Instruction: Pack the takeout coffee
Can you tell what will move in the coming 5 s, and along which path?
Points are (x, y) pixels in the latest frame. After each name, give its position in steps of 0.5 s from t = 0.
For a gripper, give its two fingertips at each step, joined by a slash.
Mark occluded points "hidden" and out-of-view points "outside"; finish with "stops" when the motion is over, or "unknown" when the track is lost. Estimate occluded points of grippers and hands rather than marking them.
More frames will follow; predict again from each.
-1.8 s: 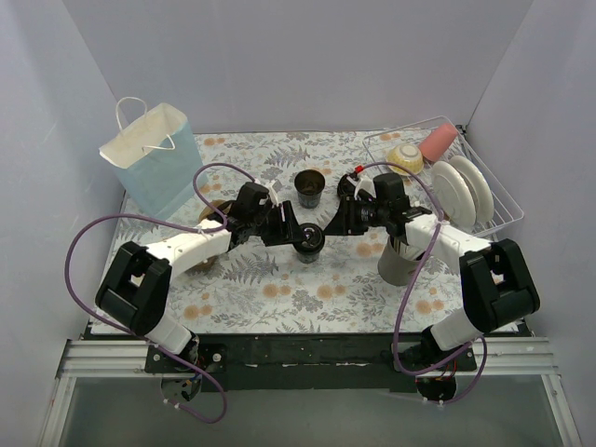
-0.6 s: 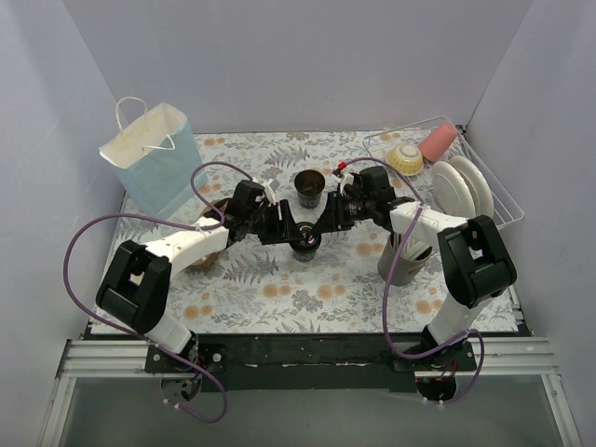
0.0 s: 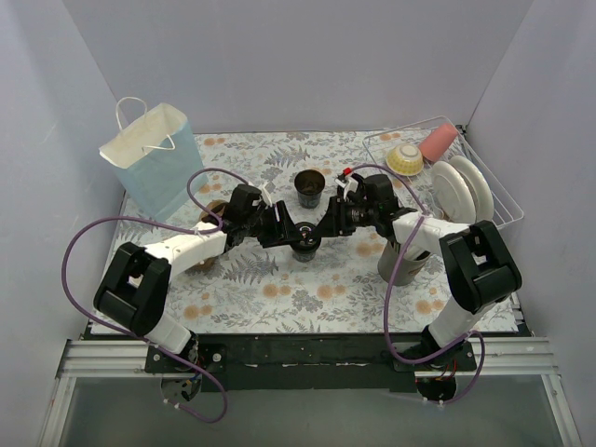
dark coffee cup with black lid: (304, 242) (304, 242) (302, 241) (300, 240) (296, 241) (294, 242) (295, 244) (295, 247) (295, 250) stops
robot's left gripper: (288, 243)/(301, 238) (288, 243)/(301, 238) (287, 242)/(299, 237) (286, 242)/(299, 237) (270, 232)/(286, 226) (267, 239)/(279, 234) (273, 242)/(281, 238) (271, 248)/(280, 243) (268, 238)/(279, 233) (270, 246)/(280, 242) (273, 247)/(279, 244)
robot's right gripper: (311, 234)/(318, 233) (308, 235)/(316, 235) (304, 233)/(313, 234) (303, 231)/(310, 231) (299, 231)/(306, 229) (295, 233)/(300, 231) (297, 235)/(301, 233) (295, 237)/(299, 234) (294, 241)/(297, 238) stops

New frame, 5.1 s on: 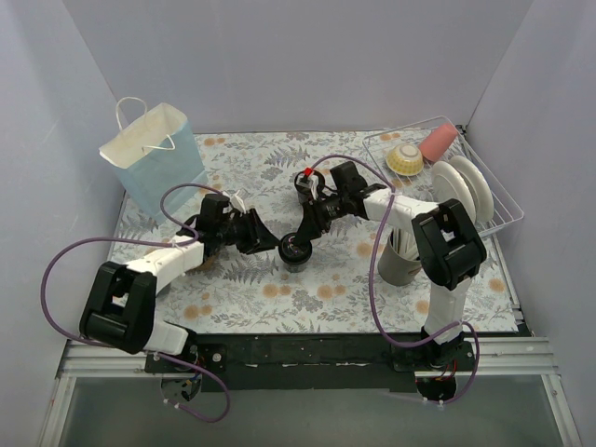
robot's left gripper: (273, 248)/(279, 245) (268, 249)/(279, 242) (268, 244)/(282, 239) (272, 250)/(285, 245) (274, 251)/(286, 246) (274, 252)/(287, 246) (275, 253)/(289, 246) (277, 246)/(293, 237) (283, 248)/(298, 241) (287, 252)/(298, 247) (290, 250)/(298, 246)
robot's right gripper: (294, 243)/(297, 239) (294, 242)/(296, 239) (293, 242)/(296, 239) (293, 243)/(297, 238) (294, 241)/(304, 236) (298, 232)/(312, 229) (305, 231)/(319, 230) (306, 233)/(321, 232) (308, 231)/(322, 229) (314, 243)/(328, 241) (317, 246)/(325, 244)

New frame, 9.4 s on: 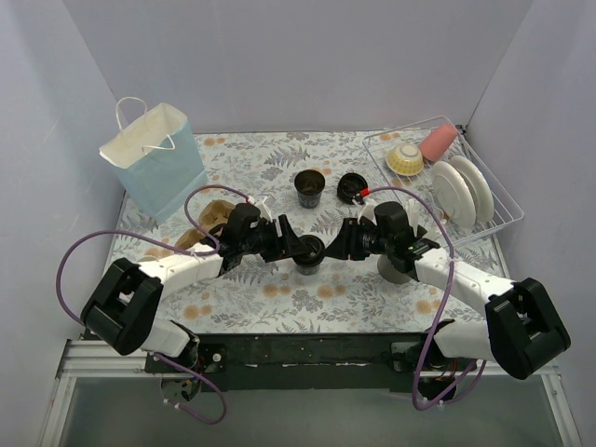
robot's left gripper: (292, 254)/(307, 250) (294, 253)/(305, 249) (294, 254)/(305, 249) (294, 253)/(305, 249) (296, 250)/(306, 248) (299, 249)/(308, 248) stops
robot's right gripper: (324, 251)/(331, 251) (323, 250)/(330, 250) (324, 252)/(327, 252) (324, 250)/(326, 250) (324, 230)/(328, 229) (326, 237)/(330, 236) (326, 241)/(329, 241) (328, 243)/(331, 243) (329, 234)/(334, 233) (326, 238)/(329, 236) (326, 239)/(329, 238)

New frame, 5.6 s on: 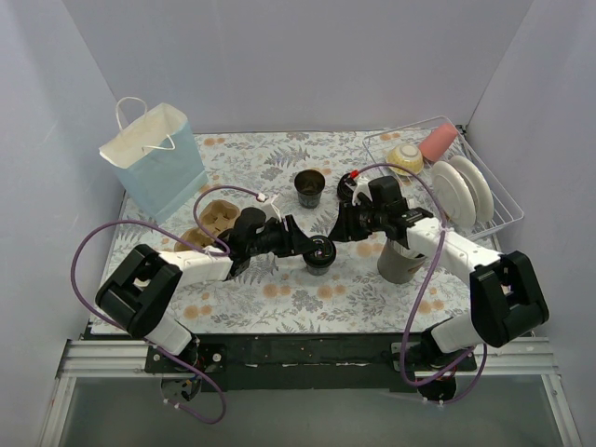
robot's left gripper: (306, 250)/(315, 249) (306, 250)/(315, 249) (307, 250)/(315, 249) (308, 249)/(316, 248) (303, 246)/(315, 243) (291, 246)/(305, 243) stops
robot's right gripper: (329, 236)/(336, 235) (326, 237)/(340, 235) (322, 249)/(334, 248) (320, 249)/(330, 249) (320, 246)/(329, 246) stops

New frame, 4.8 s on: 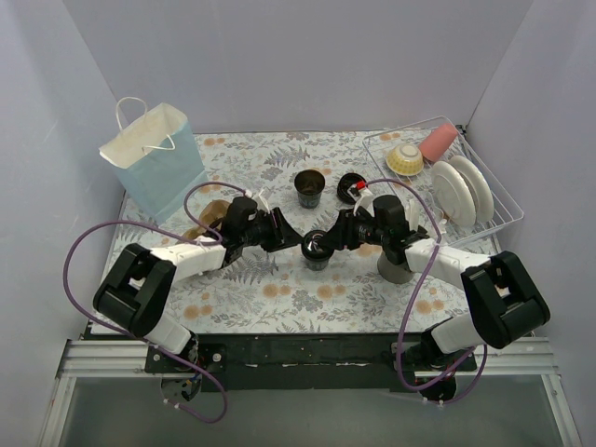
robot's left gripper: (295, 247)/(302, 244) (285, 254)/(295, 251) (293, 258)/(302, 254) (298, 256)/(305, 253) (290, 256)/(302, 252) (277, 242)/(287, 239) (284, 245)/(292, 243) (288, 248)/(295, 246) (296, 251)/(300, 250) (296, 249)/(302, 247) (286, 231)/(302, 227)
robot's right gripper: (320, 244)/(328, 242) (321, 244)/(328, 242) (321, 244)/(329, 242) (321, 244)/(329, 243) (315, 243)/(321, 239) (309, 247)/(314, 242) (309, 248)/(313, 244) (309, 249)/(313, 244) (313, 251)/(318, 247) (315, 250)/(320, 246) (315, 249)/(326, 244)

